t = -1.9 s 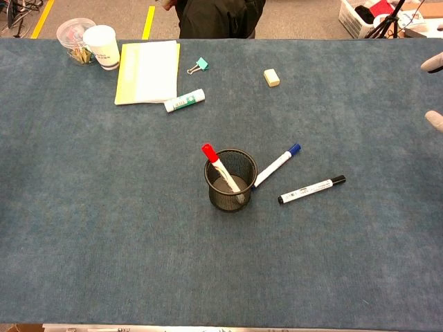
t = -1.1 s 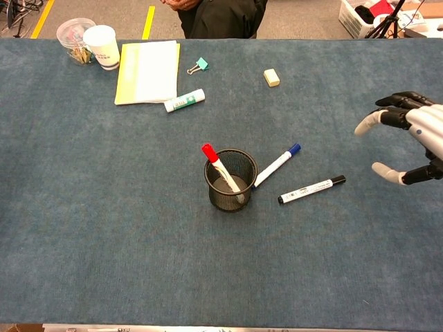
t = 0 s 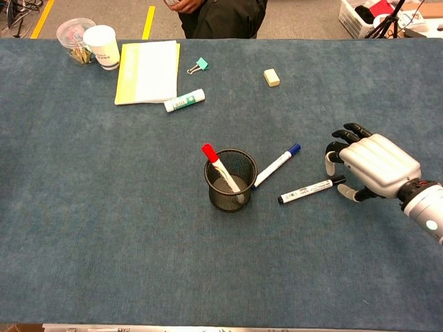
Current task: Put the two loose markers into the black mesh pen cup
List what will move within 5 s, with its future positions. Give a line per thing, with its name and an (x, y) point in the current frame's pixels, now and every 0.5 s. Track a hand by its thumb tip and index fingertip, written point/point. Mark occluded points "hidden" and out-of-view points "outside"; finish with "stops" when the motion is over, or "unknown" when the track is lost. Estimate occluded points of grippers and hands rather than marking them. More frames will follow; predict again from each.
black-capped marker: (311, 190) (311, 190) (315, 189) (318, 171) (306, 137) (279, 145) (246, 150) (231, 152) (234, 165) (225, 180) (221, 176)
five-fingered robot hand: (339, 187)/(331, 174) (332, 190)/(323, 177) (337, 187)/(331, 177) (341, 167)/(336, 157) (331, 129)/(324, 119) (300, 129)/(289, 121) (264, 128)/(252, 123) (243, 133)/(232, 129) (241, 139)/(208, 129) (254, 128)/(198, 107) (289, 135)/(258, 118)

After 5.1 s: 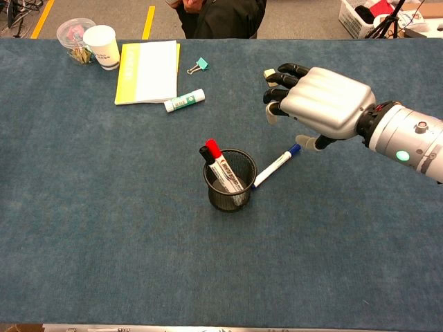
blue-capped marker: (276, 166) (276, 166) (276, 166) (276, 167) (277, 167) (275, 149) (260, 134) (244, 144) (229, 163) (227, 182) (229, 188)
five-fingered robot hand: (297, 139)/(272, 123) (281, 169)/(260, 156) (275, 178)/(260, 168) (272, 181)/(261, 172) (271, 180)/(264, 172) (268, 162)/(262, 152) (253, 143)/(249, 129) (237, 150)/(235, 134) (222, 166)/(219, 149) (229, 160)/(207, 121) (298, 132)/(276, 98)

